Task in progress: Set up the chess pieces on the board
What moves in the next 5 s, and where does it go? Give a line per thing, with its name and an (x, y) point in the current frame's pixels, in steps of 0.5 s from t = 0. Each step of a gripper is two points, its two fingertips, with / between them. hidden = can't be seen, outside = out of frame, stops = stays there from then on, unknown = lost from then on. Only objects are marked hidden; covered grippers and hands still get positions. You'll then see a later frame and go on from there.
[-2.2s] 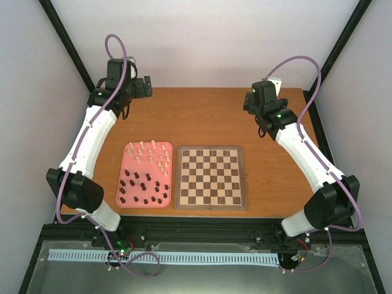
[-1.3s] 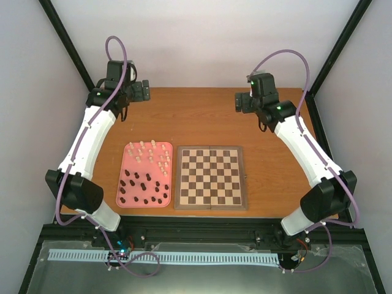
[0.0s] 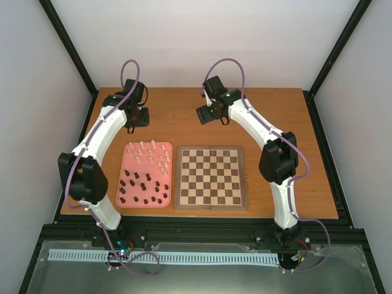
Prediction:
tall white chess piece: (142, 145) (142, 145) (142, 145) (142, 145) (142, 145) (142, 145) (142, 144) (145, 138) (163, 131) (206, 142) (228, 158)
robot's left gripper: (135, 123)/(143, 122) (135, 134)/(147, 132) (138, 139)/(148, 137) (137, 143)/(146, 141) (139, 145)/(146, 144) (139, 144)/(146, 143) (141, 142)/(143, 142) (140, 139)/(143, 138) (161, 126)/(163, 126) (214, 134)/(217, 135) (232, 156)/(234, 157)
robot's right gripper: (201, 118)/(219, 112) (206, 122)/(224, 116) (207, 121)/(225, 116) (207, 121)/(225, 116) (207, 121)/(225, 116) (207, 122)/(225, 116) (207, 122)/(225, 116) (208, 121)/(226, 116) (229, 117)/(250, 116) (247, 127)/(268, 128) (253, 128)/(274, 130)

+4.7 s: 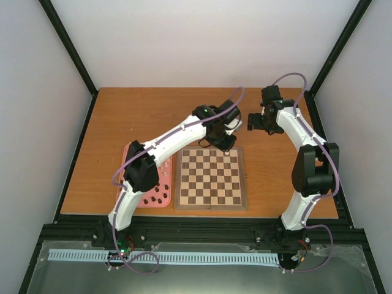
tall white chess piece: (227, 151) (230, 163) (231, 165) (235, 170) (236, 170) (236, 170) hidden (236, 170) stops
robot's left gripper: (226, 148)/(229, 149) (231, 161)/(233, 162) (233, 162)/(235, 164) (235, 168)/(238, 169) (235, 168)/(237, 170) (234, 168)/(239, 171) (230, 166)/(240, 173) (221, 143)/(238, 155) (154, 124)/(171, 125) (131, 135)/(146, 133) (126, 140)/(138, 137)
robot's right gripper: (251, 127)/(272, 130) (253, 130)/(275, 133) (254, 132)/(275, 135) (257, 134)/(278, 137) stops

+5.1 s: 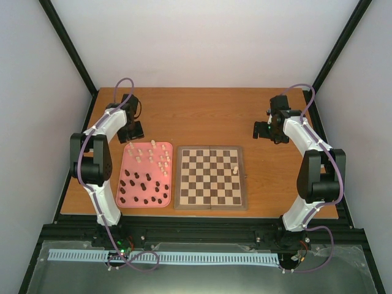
white chess bishop: (131, 146) (131, 146) (131, 146) (132, 143) (137, 131) (192, 133) (232, 156) (233, 159) (234, 161) stops
robot's left gripper: (126, 141)/(138, 138) (127, 143)/(136, 140) (129, 145)/(135, 144) (131, 145)/(132, 145) (135, 129)/(137, 129) (191, 132)/(192, 132) (231, 154)/(233, 155) (232, 163)/(234, 164) (233, 164)/(235, 165) (235, 162)/(236, 163) (234, 163)/(238, 165)

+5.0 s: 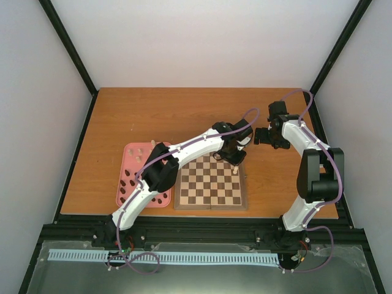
white chess knight: (140, 152) (140, 152) (140, 152) (140, 152) (140, 152) (140, 152) (140, 152) (140, 152) (139, 151) (143, 125) (189, 126)
robot's left gripper: (234, 162)/(238, 165) (232, 161)/(240, 166) (229, 146)/(241, 154) (134, 120)/(146, 118) (126, 142)/(135, 139) (130, 144)/(138, 141) (137, 150)/(143, 149) (138, 150)/(142, 149) (139, 150)/(141, 149) (141, 122)/(142, 122) (199, 123)/(200, 123)

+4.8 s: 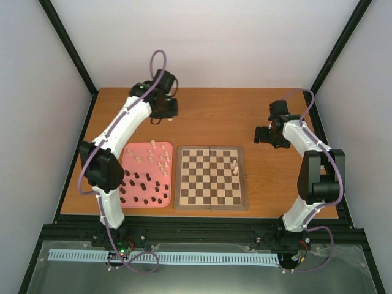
white chess knight: (170, 118) (210, 137) (232, 149) (234, 153) (233, 155) stops
robot's left gripper: (170, 114)/(171, 114) (221, 139)/(223, 139) (235, 147)/(237, 147) (236, 150)/(238, 150) (236, 151)/(238, 151) (234, 154)/(235, 155) (234, 155)/(237, 156) (233, 156)/(238, 158) (230, 154)/(240, 157) (197, 116)/(209, 119) (125, 139)/(133, 136)

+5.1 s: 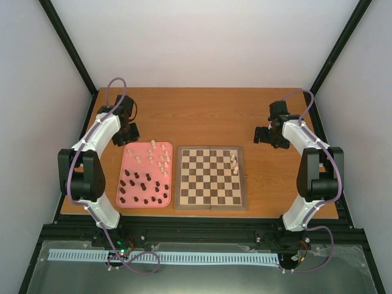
white chess rook: (150, 152) (150, 152) (150, 152) (150, 152) (150, 152) (150, 152) (150, 152) (150, 146) (153, 134) (206, 142) (235, 149)
robot's left gripper: (124, 143)/(132, 141) (127, 151)/(134, 148) (127, 149)/(134, 146) (131, 144)/(138, 142) (148, 148)/(155, 147) (148, 151)/(155, 150) (148, 151)/(154, 151) (149, 151)/(151, 151) (148, 132)/(151, 132) (213, 128)/(215, 128) (237, 149)/(239, 150)

